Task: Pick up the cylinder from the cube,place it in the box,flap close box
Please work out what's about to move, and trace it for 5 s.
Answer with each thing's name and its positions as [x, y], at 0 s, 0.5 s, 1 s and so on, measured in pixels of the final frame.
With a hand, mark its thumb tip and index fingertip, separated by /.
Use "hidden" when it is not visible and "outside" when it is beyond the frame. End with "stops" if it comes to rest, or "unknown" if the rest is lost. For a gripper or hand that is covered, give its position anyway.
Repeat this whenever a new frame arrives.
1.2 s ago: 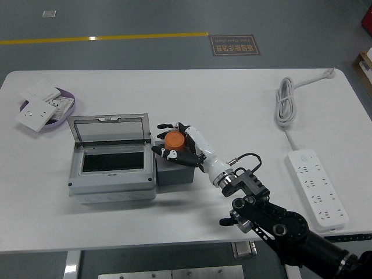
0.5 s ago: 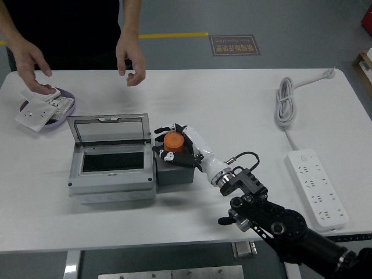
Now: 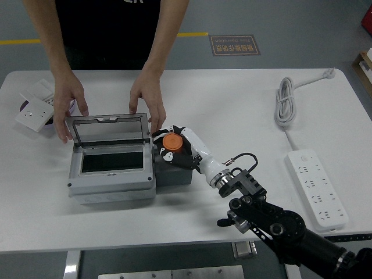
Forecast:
orange cylinder: [173, 145] [173, 142] [139, 145] [128, 149] [123, 150] [124, 152] [129, 154] [125, 157] [118, 161] [116, 163] [116, 163]
black and white robot hand: [159, 149]/[153, 135] [160, 144]/[153, 130] [122, 151]/[113, 141] [110, 157]/[101, 151] [106, 161]/[96, 155] [109, 163]/[99, 156] [117, 166]/[106, 158] [112, 172]/[101, 152] [93, 178]/[84, 143] [90, 146]/[86, 108] [108, 132]/[106, 99]
human hand on the left: [86, 115]/[66, 142] [88, 117]/[72, 144] stops

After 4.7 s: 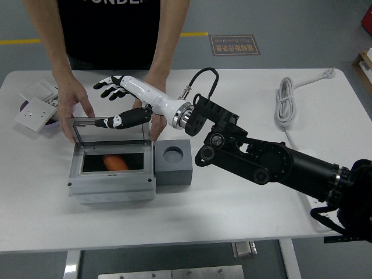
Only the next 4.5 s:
transparent hinged box lid: [109, 131] [108, 135] [108, 151] [111, 159] stops
black and white robot hand: [95, 123]/[94, 87] [112, 142]/[109, 109] [114, 174]/[106, 141] [122, 176]/[115, 147] [159, 121]/[155, 99] [228, 95]/[228, 80] [256, 87]/[259, 75] [251, 96]/[254, 84] [246, 102]/[250, 90] [245, 100]/[250, 87]
human hand on the left: [92, 117]/[74, 142] [92, 118]/[74, 143] [85, 115]/[71, 139] [67, 88]/[60, 112] outside outside outside outside outside outside
human hand on the right: [135, 115]/[153, 139] [135, 116]/[154, 138] [134, 116]/[153, 127] [133, 100]/[146, 111] outside outside outside outside outside outside

